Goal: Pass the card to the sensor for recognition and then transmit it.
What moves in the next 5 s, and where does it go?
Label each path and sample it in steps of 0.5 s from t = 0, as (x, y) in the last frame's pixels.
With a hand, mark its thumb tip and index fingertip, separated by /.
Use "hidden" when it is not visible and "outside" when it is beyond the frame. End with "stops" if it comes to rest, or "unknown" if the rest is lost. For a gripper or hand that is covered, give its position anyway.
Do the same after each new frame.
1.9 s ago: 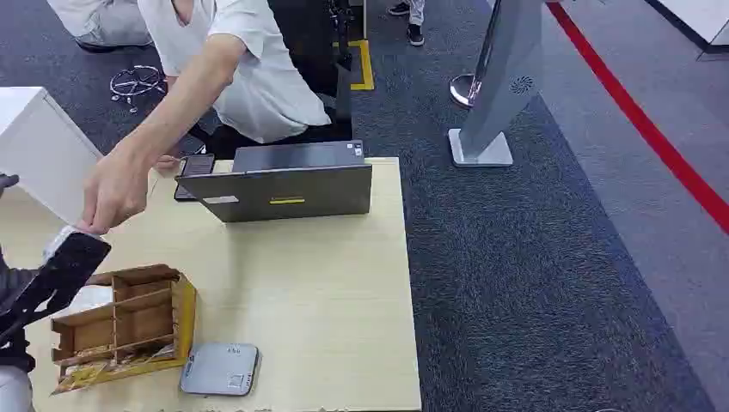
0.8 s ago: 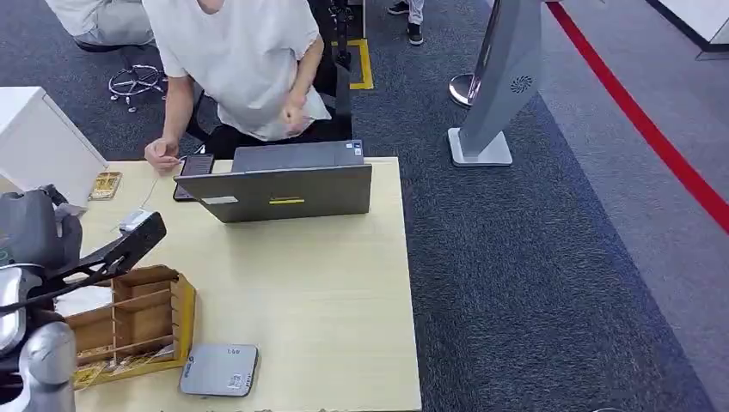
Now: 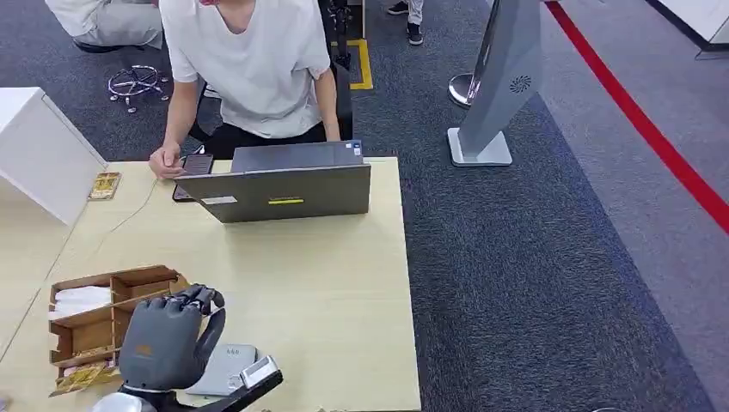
white ID card: (208, 311) (207, 348) (195, 327) (182, 306) (84, 207) (112, 188) (147, 148) (211, 117) (255, 127) (270, 144) (268, 144)
robot hand: (220, 311)/(220, 299) (211, 351)/(210, 339) (200, 329)/(198, 318) (189, 307)/(187, 297) (97, 204)/(93, 193) (115, 190)/(112, 179) (138, 210)/(123, 164) (158, 277)/(130, 202) (175, 350)/(155, 262) (156, 397)/(138, 313) (127, 410)/(101, 336)
human hand on the right: (328, 150)/(336, 158) (328, 150)/(336, 158) (247, 139)/(246, 151) (166, 127)/(156, 143) (114, 146)/(122, 204) (122, 167)/(128, 190) (146, 143)/(155, 152) (216, 113)/(220, 128) (257, 122)/(261, 134) (267, 139)/(275, 146) (264, 138)/(271, 145)

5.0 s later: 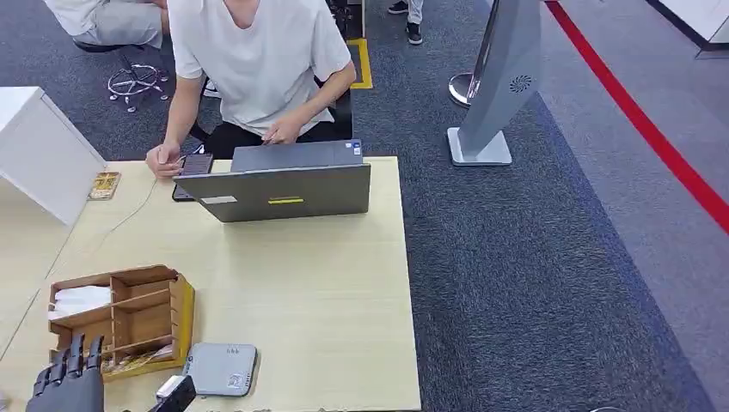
white ID card: (268, 143) (268, 144) (268, 144) (269, 143) (269, 144) (262, 133) (224, 109) (145, 113) (83, 144) (153, 137) (239, 133)
yellow card packet: (93, 371) (93, 371) hidden hidden hidden hidden (119, 263) (58, 165) (68, 161) (132, 150) (233, 146)
wooden organizer box: (121, 326) (121, 326) (121, 326) (121, 326) (114, 335) stops
robot hand: (125, 410)/(99, 337) (125, 394)/(95, 320) (131, 385)/(102, 311) (142, 375)/(129, 335) (145, 366)/(141, 347) (146, 344)/(142, 329) (126, 264)/(125, 251) (58, 168)/(56, 157) (56, 172)/(51, 155) (70, 203)/(39, 140) (90, 231)/(35, 138)
human hand on the right: (263, 138)/(270, 145) (265, 138)/(271, 145) (263, 137)/(271, 145) (266, 138)/(272, 145) (266, 140)/(273, 146) (258, 126)/(261, 136) (224, 101)/(210, 113) (144, 109)/(123, 124) (82, 144)/(69, 163) (152, 135)/(140, 152) (240, 126)/(233, 135)

